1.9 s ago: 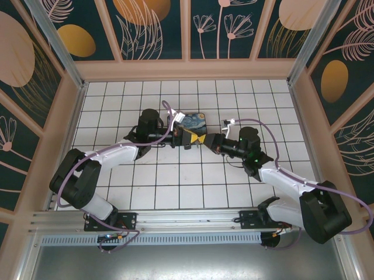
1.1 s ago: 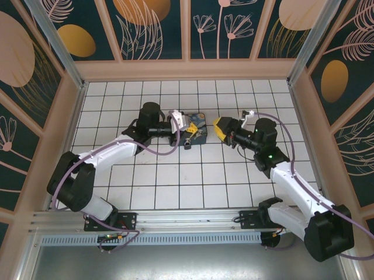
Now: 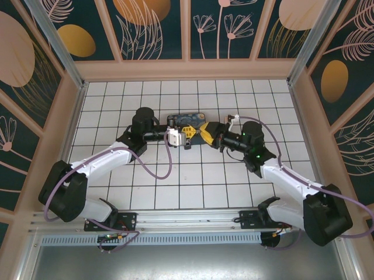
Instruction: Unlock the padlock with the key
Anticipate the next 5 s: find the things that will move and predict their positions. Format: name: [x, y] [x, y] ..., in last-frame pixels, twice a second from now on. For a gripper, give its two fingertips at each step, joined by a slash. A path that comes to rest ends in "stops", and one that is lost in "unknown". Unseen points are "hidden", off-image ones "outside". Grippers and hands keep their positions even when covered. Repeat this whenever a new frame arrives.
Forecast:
small silver keys on ring: [198, 132] [198, 133] [198, 132] [200, 130] [208, 127] [203, 129] [198, 129] [196, 130] [196, 130] [198, 135] [199, 142]
robot's left gripper: [195, 131]/[195, 131] [195, 131]/[195, 131] [196, 132]/[196, 132] [194, 134]/[195, 137] [190, 119]/[190, 119] [192, 127]/[193, 126] [192, 130]/[193, 128] [193, 131]/[194, 130] [194, 132]/[194, 131] [194, 136]/[194, 136] [196, 142]/[196, 142]
robot's right gripper: [201, 128]/[201, 133] [200, 128]/[200, 132] [200, 130]/[200, 130] [206, 128]/[206, 128] [212, 125]/[212, 125] [206, 127]/[206, 127] [202, 127]/[202, 127] [200, 127]/[200, 127] [199, 127]/[199, 127] [203, 128]/[206, 132] [204, 137]/[206, 138]

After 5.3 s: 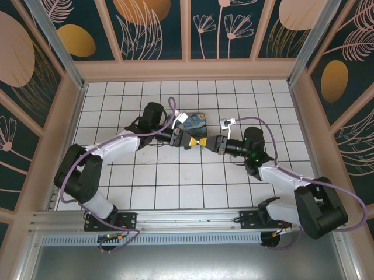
small silver keys on ring: [199, 143] [199, 145] [200, 145] [204, 143] [209, 142] [215, 142] [219, 143] [221, 146] [221, 149] [221, 153] [218, 156]
robot's left gripper: [196, 143]/[196, 143] [196, 143]/[196, 143] [196, 143]/[196, 144] [171, 130]/[185, 129] [146, 128]/[164, 121] [173, 156]/[189, 153] [181, 151]/[194, 149] [184, 147]/[193, 145] [185, 145]/[196, 144] [188, 146]/[194, 145] [194, 146]/[199, 145]
robot's right gripper: [200, 141]/[201, 141] [199, 142]/[200, 142] [200, 143]/[200, 143] [204, 144]/[204, 144] [211, 141]/[211, 141] [218, 143]/[218, 143] [222, 142]/[222, 142] [223, 144]/[223, 144] [223, 149]/[223, 149] [224, 150]/[224, 150] [223, 155]/[223, 155]

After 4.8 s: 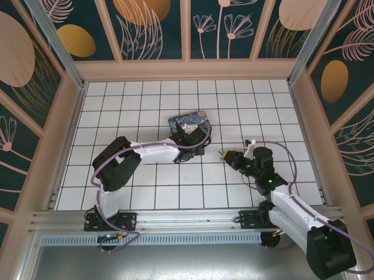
small silver keys on ring: [221, 156] [213, 157] [212, 153] [207, 149] [206, 147] [206, 146] [205, 145] [204, 143] [202, 141] stops
small black padlock: hidden hidden hidden [204, 138] [202, 136] [202, 135] [201, 135] [200, 133] [198, 132] stops
blue Starry Night tin box: [189, 127] [191, 127] [196, 128] [197, 127] [196, 127] [196, 127] [196, 127] [195, 126] [193, 126] stops
robot's left gripper: [193, 146]/[198, 145] [197, 146]/[202, 144] [202, 143]/[206, 141] [202, 142]/[206, 139] [201, 140]/[205, 137] [202, 140]/[205, 136] [201, 139]/[204, 135] [200, 138]/[203, 134] [199, 137]/[201, 133] [197, 137]/[200, 133] [195, 136]/[198, 132]
robot's right gripper: [223, 154]/[223, 154] [216, 156]/[216, 156] [214, 153]/[214, 153] [210, 148]/[210, 148] [209, 145]/[209, 145] [211, 144]/[211, 144] [209, 143]/[209, 143] [207, 142]/[207, 142] [204, 141]/[204, 141] stops

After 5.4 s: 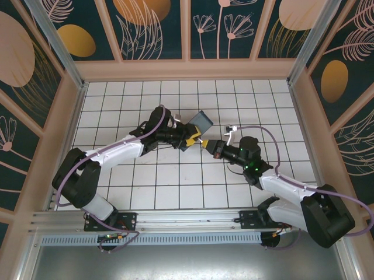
small black padlock: [197, 133] [193, 130] [194, 131] [194, 131] [194, 131] [194, 131] [193, 131] [193, 131] stops
robot's right gripper: [204, 142]/[204, 142] [207, 143]/[207, 143] [205, 142]/[205, 142] [201, 140]/[201, 140] [202, 140]/[202, 140] [202, 139]/[202, 139] [201, 139]/[201, 139] [201, 139]/[201, 139] [200, 140]/[200, 140] [200, 139]/[200, 139] [196, 138]/[196, 138]

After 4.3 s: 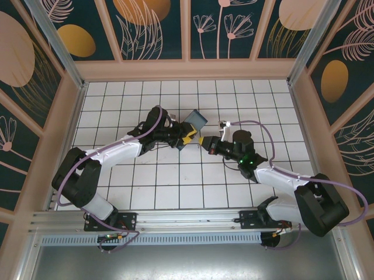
small silver keys on ring: [198, 140] [196, 139] [194, 138] [190, 135] [188, 135] [188, 137] stops
small black padlock: [192, 131] [191, 130] [189, 129] [187, 127] [186, 127] [185, 128] [185, 130] [184, 132] stops
blue Starry Night tin box: [188, 128] [187, 127] [185, 126] [184, 124] [183, 124] [182, 125] [182, 126] stops
robot's left gripper: [193, 136]/[195, 132] [192, 136]/[194, 131] [190, 134]/[192, 130] [189, 133]/[191, 128] [187, 132]/[189, 127] [187, 130]/[189, 126] [186, 133]/[188, 129] [185, 135]/[188, 131] stops
robot's right gripper: [200, 139]/[200, 139] [199, 138]/[199, 138] [195, 137]/[195, 137] [191, 133]/[191, 133] [186, 133]/[188, 133] [196, 136]/[200, 136] [204, 141]/[208, 138] [191, 149]/[195, 142] [190, 139]/[193, 134] [189, 140]/[192, 135] [189, 142]/[192, 137]

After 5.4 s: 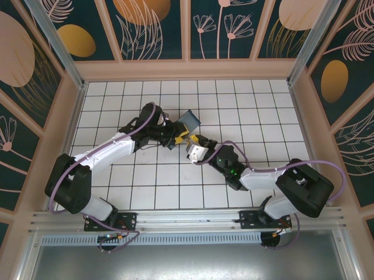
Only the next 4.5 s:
small silver keys on ring: [188, 139] [187, 138] [186, 140] [186, 141] [186, 141] [186, 141] [187, 142] [189, 143] [191, 143] [191, 159]
small black padlock: [184, 133] [184, 133] [184, 134] [184, 134] [183, 134] [184, 134] [185, 135] [187, 136] [189, 137] [196, 149]
robot's right gripper: [189, 141]/[191, 137] [187, 140]/[189, 136] [188, 139]/[189, 137] [188, 139]/[189, 137] [188, 140]/[191, 138] [195, 138]/[201, 135] [196, 143]/[201, 142] [192, 141]/[196, 141] [195, 141]/[200, 141] [201, 139]/[205, 141]

